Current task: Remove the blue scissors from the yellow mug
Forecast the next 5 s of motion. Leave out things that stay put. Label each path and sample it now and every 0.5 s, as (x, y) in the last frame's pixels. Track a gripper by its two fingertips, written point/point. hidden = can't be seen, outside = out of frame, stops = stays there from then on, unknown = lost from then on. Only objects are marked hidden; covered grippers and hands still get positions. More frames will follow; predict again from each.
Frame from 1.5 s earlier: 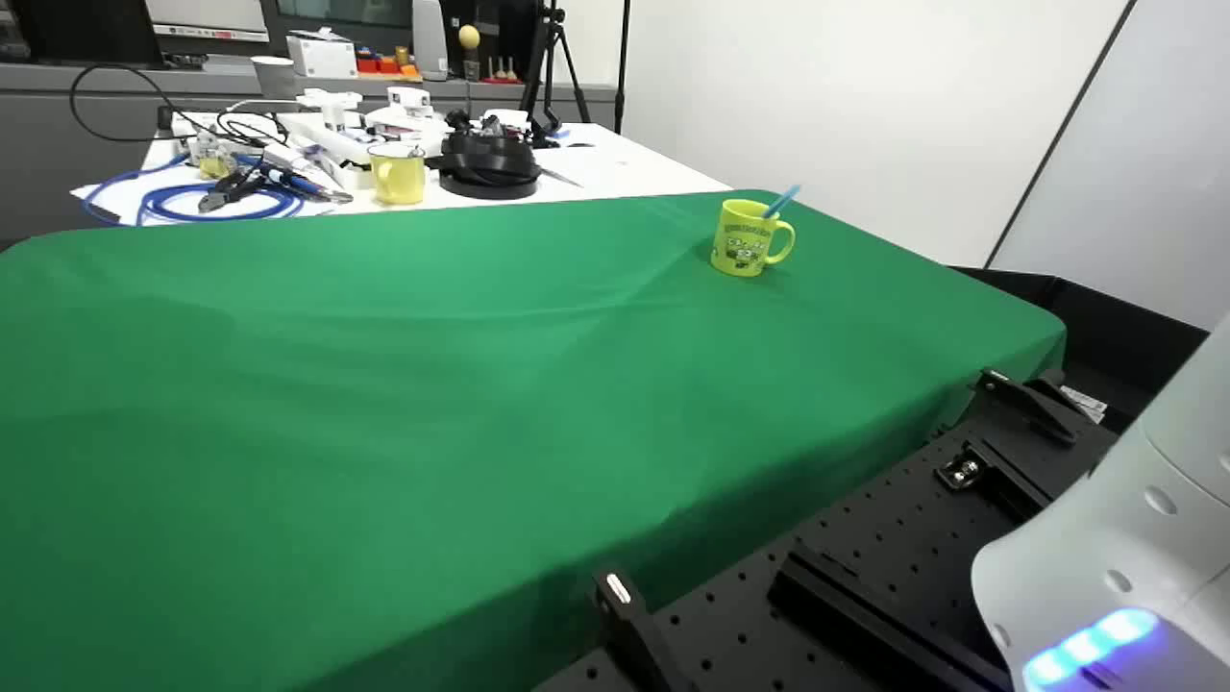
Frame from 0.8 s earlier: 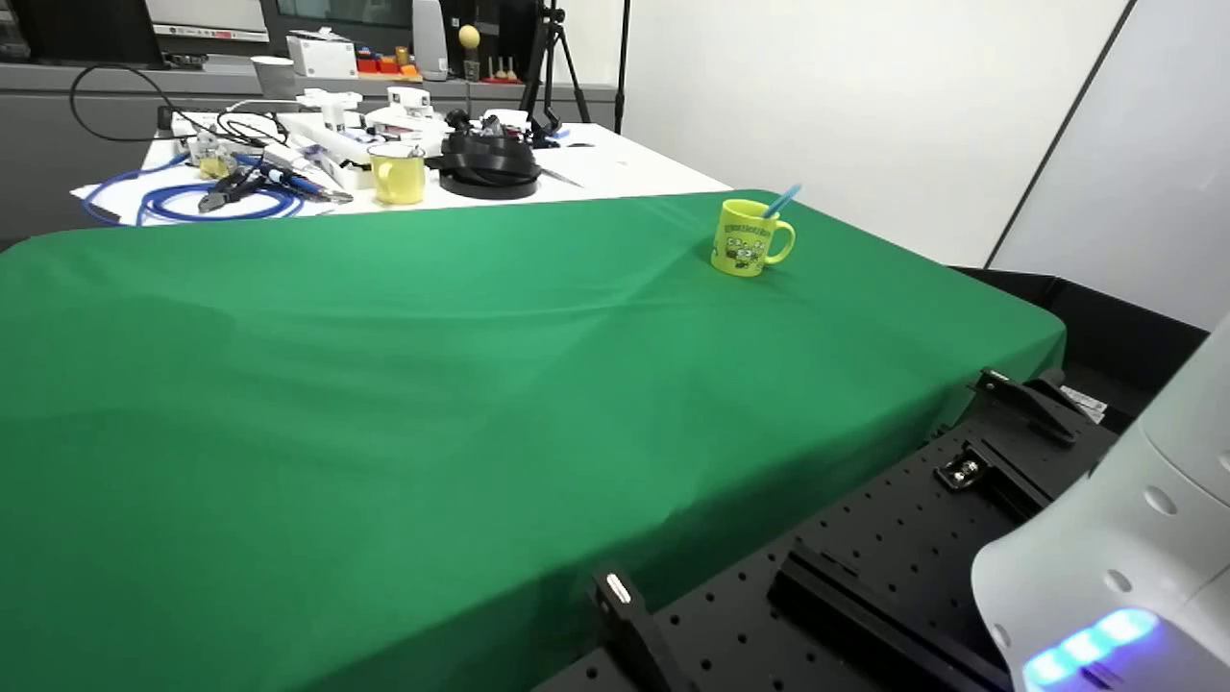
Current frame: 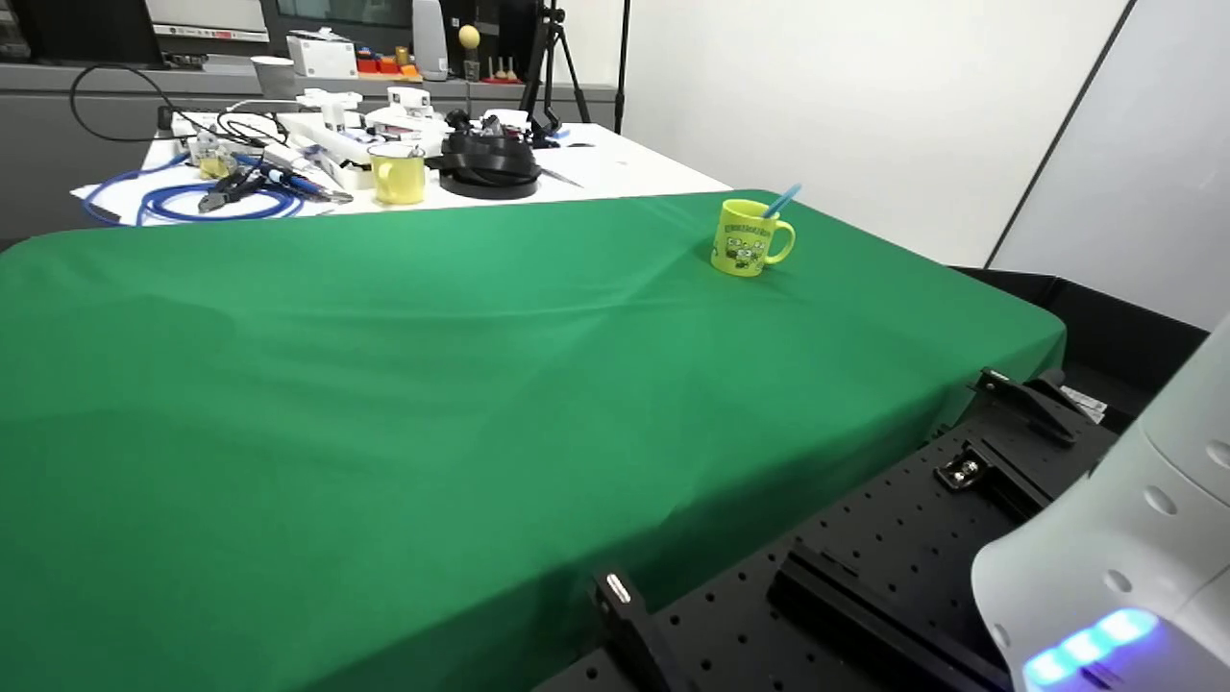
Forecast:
gripper: outside outside outside outside outside (833, 36)/(863, 40) (845, 78)/(883, 87) (837, 92)/(879, 102) (831, 101)/(873, 111) (790, 138)/(837, 153) (786, 160)/(838, 175)

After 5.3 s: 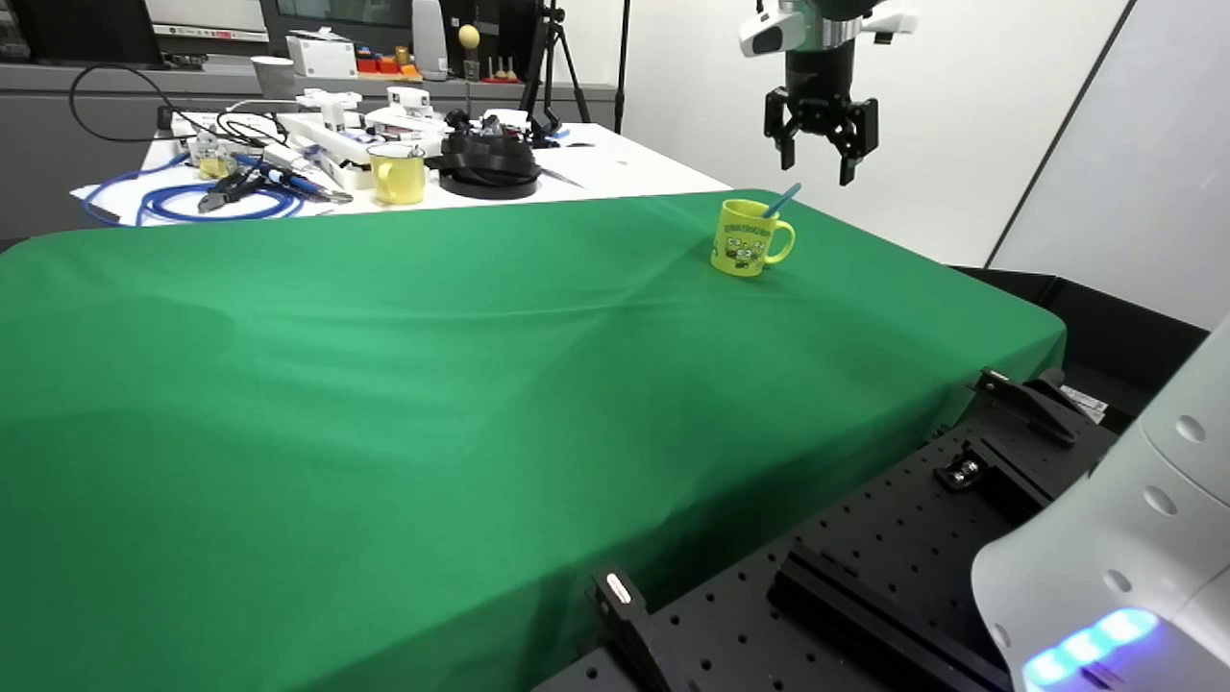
gripper: (788, 165)/(842, 180) (790, 172)/(844, 186) (790, 177)/(846, 190) (790, 183)/(846, 195) (792, 190)/(838, 200) (803, 196)/(819, 201) (811, 199)/(811, 199) (801, 191)/(826, 197) (785, 160)/(836, 175) (784, 127)/(834, 152) (782, 147)/(828, 177)

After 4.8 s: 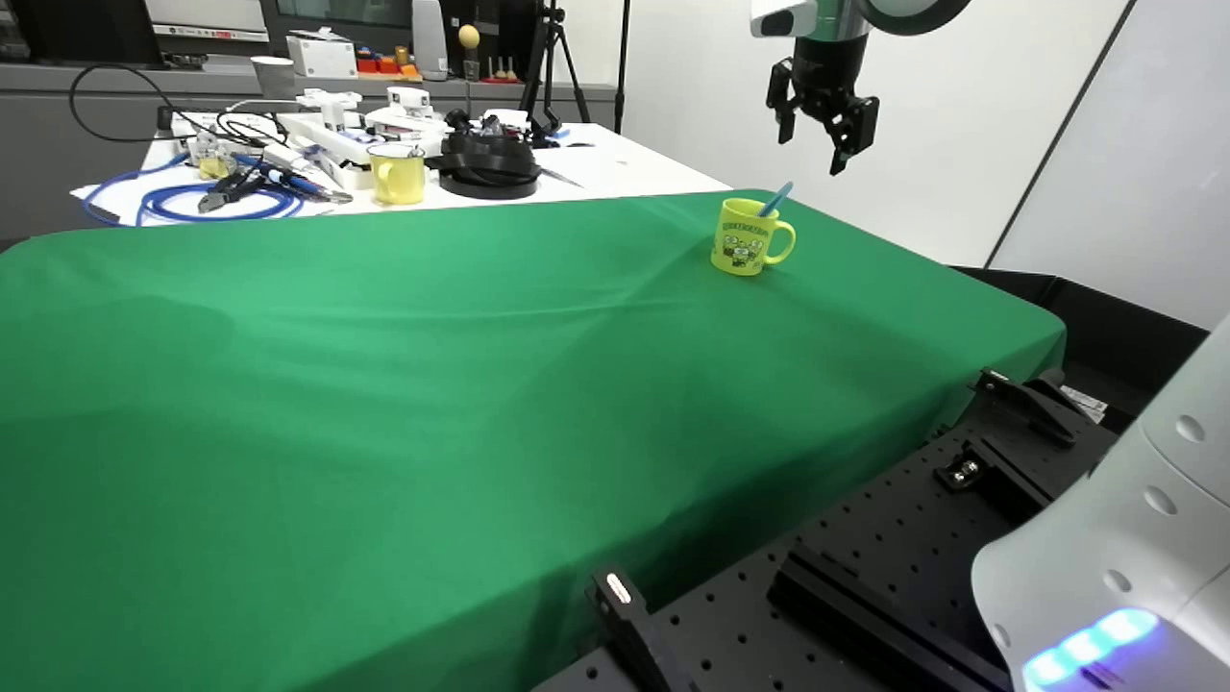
blue whisk-like utensil (scissors): (757, 223) (757, 223) (757, 223) (759, 227) (757, 222) (763, 205) (763, 165) (759, 120) (737, 126) (735, 161) (750, 210)
gripper: (785, 138)/(832, 167) (776, 155)/(821, 187) (773, 177)/(816, 207) (782, 192)/(801, 206) (782, 181)/(789, 187) (790, 155)/(793, 158) (784, 107)/(788, 110) (788, 48)/(792, 51) (766, 49)/(769, 52) (734, 98)/(738, 98) (740, 151)/(744, 148)

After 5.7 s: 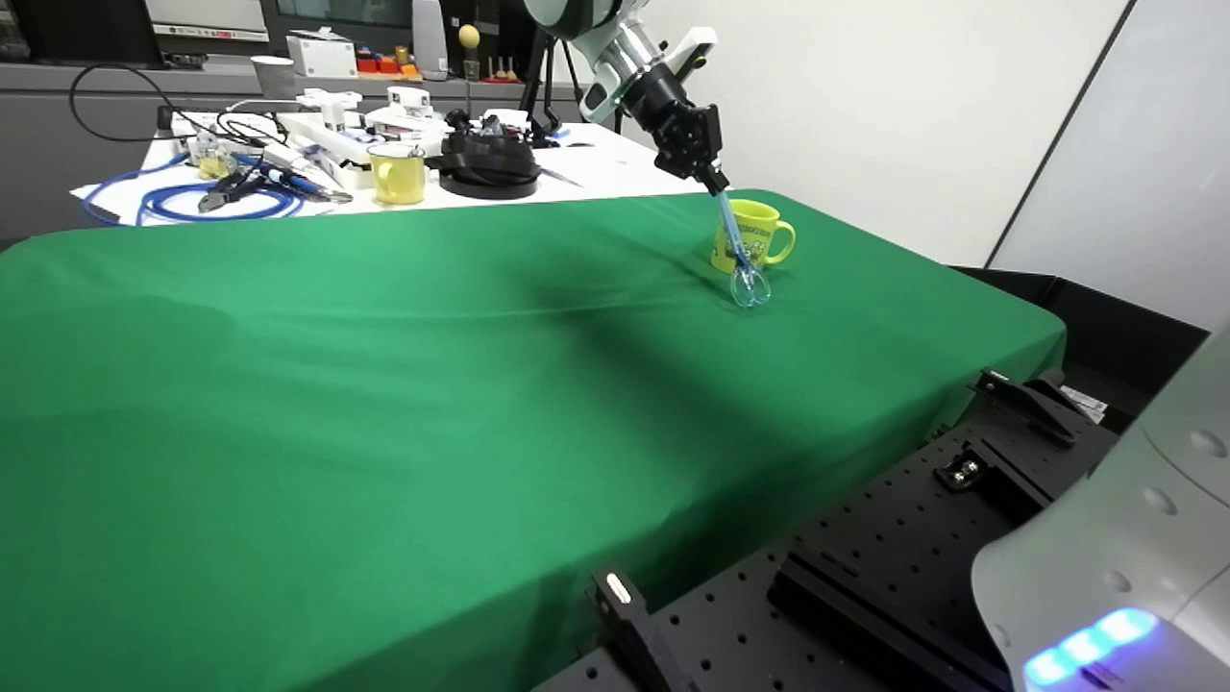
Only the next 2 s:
blue whisk-like utensil (scissors): (742, 250) (732, 252) (722, 258) (721, 286) (721, 286)
gripper: (718, 192)/(722, 190) (709, 200)/(713, 197) (692, 196)/(713, 181) (674, 164)/(711, 139) (674, 153)/(712, 128)

